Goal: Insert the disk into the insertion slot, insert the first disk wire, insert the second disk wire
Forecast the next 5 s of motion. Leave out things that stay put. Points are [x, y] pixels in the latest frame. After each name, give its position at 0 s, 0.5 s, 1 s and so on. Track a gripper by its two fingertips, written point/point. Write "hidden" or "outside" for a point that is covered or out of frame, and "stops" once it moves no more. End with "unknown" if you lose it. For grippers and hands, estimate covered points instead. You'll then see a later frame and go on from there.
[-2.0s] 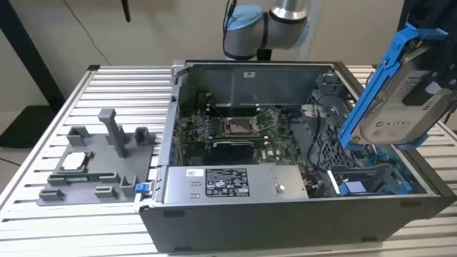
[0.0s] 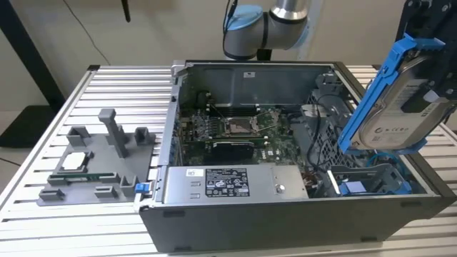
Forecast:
hard disk in blue caddy: [399, 99] [398, 102] [398, 106] [397, 110] [397, 114] [397, 117] [396, 120] [396, 123] [394, 126] [393, 130] [391, 133]
gripper: [403, 104]/[403, 104] [402, 108]/[402, 108] [401, 111]/[401, 111] [401, 114]/[401, 114] [401, 117]/[401, 117] [401, 120]/[401, 120] [401, 123]/[401, 123] [400, 126]/[400, 126] [399, 128]/[399, 128] [397, 131]/[397, 131] [396, 134]/[396, 134]

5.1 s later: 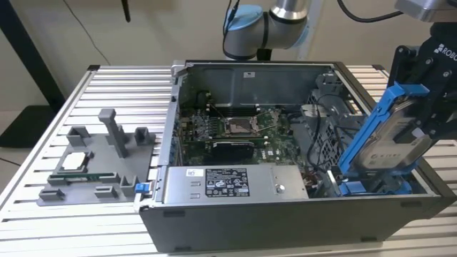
hard disk in blue caddy: [391, 133] [390, 136] [388, 138] [386, 140] [384, 141] [382, 141] [380, 142] [378, 144] [377, 146] [375, 148] [370, 158]
gripper: [396, 134]/[396, 134] [396, 137]/[396, 137] [393, 140]/[393, 140] [390, 142]/[390, 142] [388, 143]/[388, 143] [386, 143]/[386, 143] [384, 144]/[384, 144] [382, 146]/[382, 146] [378, 148]/[378, 148] [376, 150]/[376, 150] [376, 151]/[376, 151]

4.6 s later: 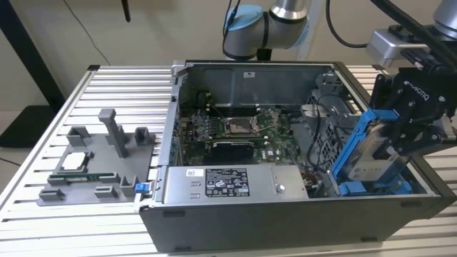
hard disk in blue caddy: [374, 148] [369, 161] [364, 173] [359, 185] stops
gripper: [376, 150]/[376, 150] [376, 151]/[376, 151] [367, 126]/[396, 168] [367, 124]/[396, 167] [370, 118]/[401, 161] [369, 117]/[400, 159] [368, 116]/[399, 158] [368, 116]/[399, 158] [364, 114]/[394, 156] [363, 113]/[392, 154] [360, 111]/[388, 150]

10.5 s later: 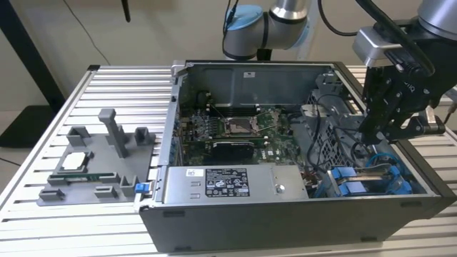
gripper: [360, 111]/[386, 153] [360, 111]/[387, 153] [360, 110]/[388, 153] [360, 110]/[387, 153] [368, 134]/[368, 134] [368, 134]/[368, 134] [368, 134]/[368, 134] [368, 134]/[368, 134] [371, 135]/[371, 135] [375, 137]/[375, 137] [378, 141]/[378, 141]

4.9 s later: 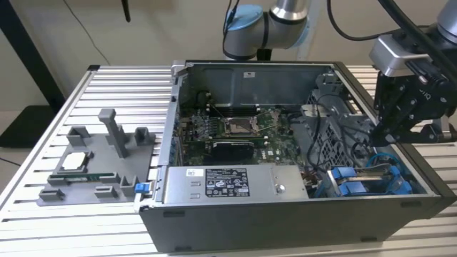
gripper: [378, 140]/[378, 140] [380, 144]/[380, 144] [380, 146]/[380, 146] [380, 148]/[380, 148] [380, 148]/[380, 148] [380, 150]/[380, 150] [379, 153]/[379, 153] [381, 154]/[381, 154] [384, 155]/[384, 155] [382, 158]/[382, 158] [381, 160]/[381, 160]

